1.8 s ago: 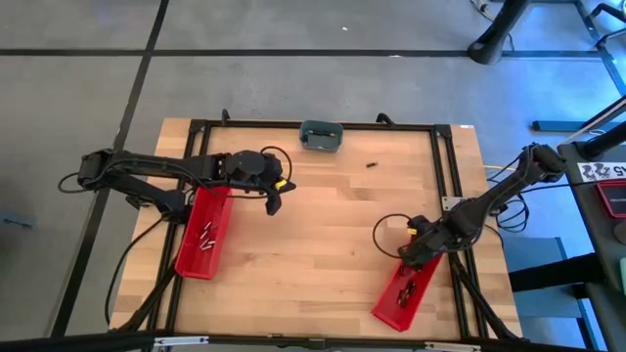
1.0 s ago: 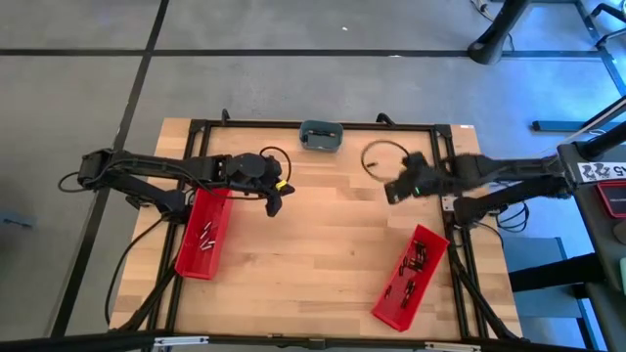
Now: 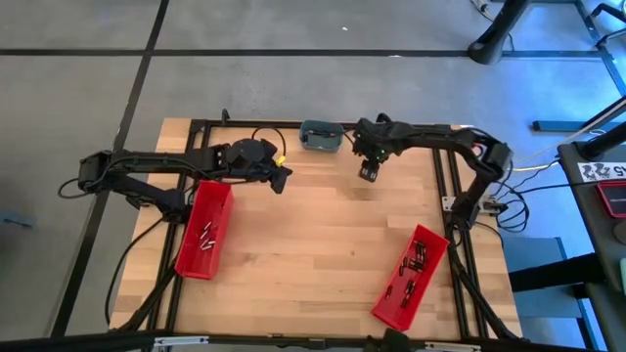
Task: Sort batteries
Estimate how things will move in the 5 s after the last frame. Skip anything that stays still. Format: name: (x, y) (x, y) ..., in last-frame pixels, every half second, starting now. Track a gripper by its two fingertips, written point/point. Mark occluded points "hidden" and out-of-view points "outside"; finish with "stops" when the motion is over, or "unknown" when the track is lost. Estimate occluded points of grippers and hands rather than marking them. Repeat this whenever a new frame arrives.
red bin with black batteries: (410, 278) (410, 278) (410, 278) (410, 278) (410, 278) (410, 278) (410, 278) (410, 278) (410, 278) (410, 278) (423, 283)
robot's left gripper: (292, 172)/(292, 172) (291, 167)/(291, 167) (292, 173)/(292, 173) (292, 176)/(292, 176) (292, 176)/(292, 176) (288, 200)/(288, 200) stops
robot's right gripper: (366, 166)/(370, 158) (370, 174)/(372, 164) (372, 175)/(372, 174) (380, 169)/(380, 168) (407, 203)/(408, 202) (422, 278)/(423, 277) (409, 271)/(409, 271) (407, 268)/(408, 268) (410, 275)/(419, 272) (369, 283)/(369, 283) (396, 305)/(396, 304)

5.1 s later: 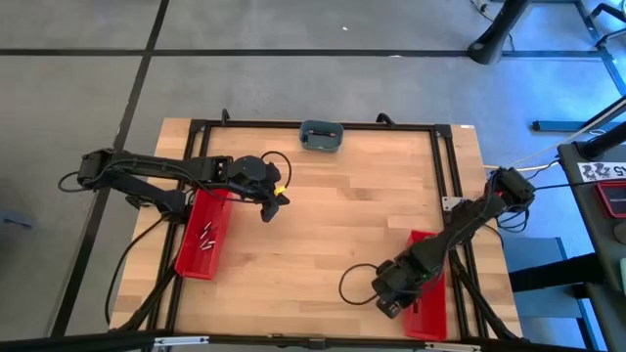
black battery: hidden hidden hidden hidden hidden hidden hidden (298, 129) (306, 139) stops
robot's left gripper: (289, 202)/(289, 202) (287, 201)/(287, 201) (253, 178)/(254, 178) (249, 174)/(259, 176) (250, 179)/(255, 180) (248, 181)/(249, 181) (283, 141)/(284, 141) (299, 130)/(299, 130) (307, 142)/(307, 143) stops
robot's right gripper: (402, 308)/(402, 308) (371, 284)/(371, 284) (341, 191)/(342, 190) (341, 180)/(342, 179) (342, 179)/(342, 179) (349, 173)/(349, 172) (322, 160)/(322, 159) (299, 145)/(298, 139) (299, 155)/(298, 151) (300, 157)/(299, 150) (299, 146)/(299, 145)

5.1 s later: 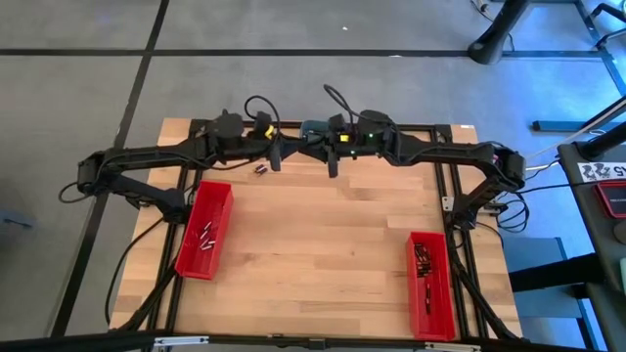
black battery: (304, 142) (313, 132) hidden hidden hidden hidden hidden hidden (427, 271) stops
robot's left gripper: (306, 144)/(306, 146) (291, 142)/(294, 145) (269, 155)/(271, 159) (263, 192)/(263, 195) (262, 216)/(263, 220) (266, 221)/(267, 225) (266, 221)/(267, 224) (266, 220)/(267, 223) (269, 205)/(270, 208) (253, 171)/(258, 173) (252, 172)/(258, 174)
robot's right gripper: (299, 145)/(299, 144) (333, 134)/(334, 132) (369, 180)/(370, 178) (406, 267)/(406, 265) (452, 299)/(453, 298) (430, 285)/(432, 285) (429, 286)/(434, 284) (444, 286)/(450, 283) (392, 232)/(396, 229) (373, 166)/(377, 162) (367, 170)/(370, 166)

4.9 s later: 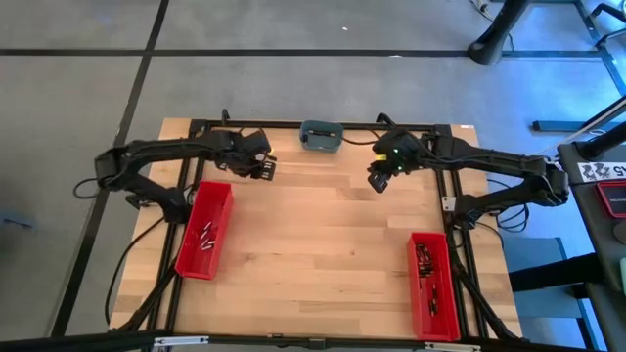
robot's left gripper: (253, 173)/(258, 174) (256, 173)/(267, 177) (254, 176)/(264, 181) (258, 172)/(267, 177) (264, 176)/(265, 176) (279, 175)/(280, 176) (315, 163)/(315, 164) (318, 168)/(318, 169) (318, 166)/(319, 168) (308, 174)/(312, 179) (307, 175)/(311, 180)
robot's right gripper: (368, 169)/(371, 165) (362, 170)/(365, 166) (362, 170)/(365, 166) (361, 172)/(364, 167) (362, 172)/(364, 167) (353, 172)/(356, 168) (330, 158)/(333, 149) (313, 164)/(313, 157) (316, 165)/(316, 163) (367, 204)/(367, 203) (425, 261)/(425, 260)

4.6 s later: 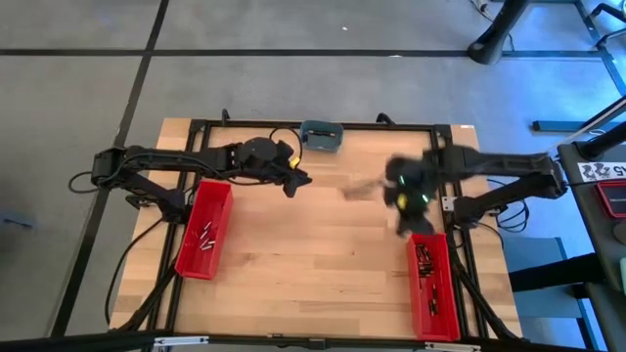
robot's left gripper: (307, 175)/(311, 180) (307, 175)/(311, 180) (307, 175)/(311, 180) (281, 160)/(288, 163) (249, 164)/(256, 169) (251, 170)/(252, 171) (270, 164)/(271, 165) (306, 175)/(306, 176) (301, 177)/(303, 183) (287, 184)/(291, 190) (287, 183)/(291, 189)
robot's right gripper: (395, 233)/(395, 231) (422, 259)/(423, 258) (422, 256)/(424, 253) (420, 242)/(424, 236) (400, 180)/(406, 176) (386, 183)/(391, 178) (324, 170)/(326, 163) (301, 177)/(299, 170) (305, 164)/(305, 162) (412, 254)/(412, 252) (430, 266)/(430, 264)

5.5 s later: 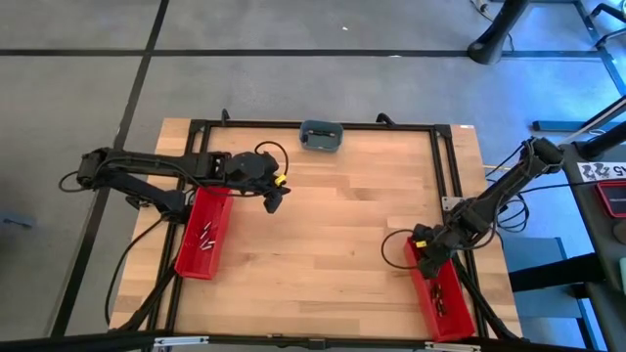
robot's left gripper: (286, 183)/(290, 190) (278, 169)/(284, 174) (256, 156)/(267, 163) (262, 164)/(267, 169) (262, 171)/(263, 172) (257, 169)/(258, 170) (213, 210)/(213, 211) (208, 224)/(209, 225) (212, 220)/(214, 222) (209, 221)/(215, 227) (239, 198)/(244, 202)
robot's right gripper: (420, 265)/(421, 263) (422, 270)/(424, 263) (395, 201)/(399, 195) (387, 186)/(392, 180) (386, 184)/(390, 178) (367, 182)/(371, 175) (353, 174)/(356, 167) (353, 178)/(355, 171) (352, 179)/(355, 173) (353, 178)/(355, 172) (370, 163)/(370, 155)

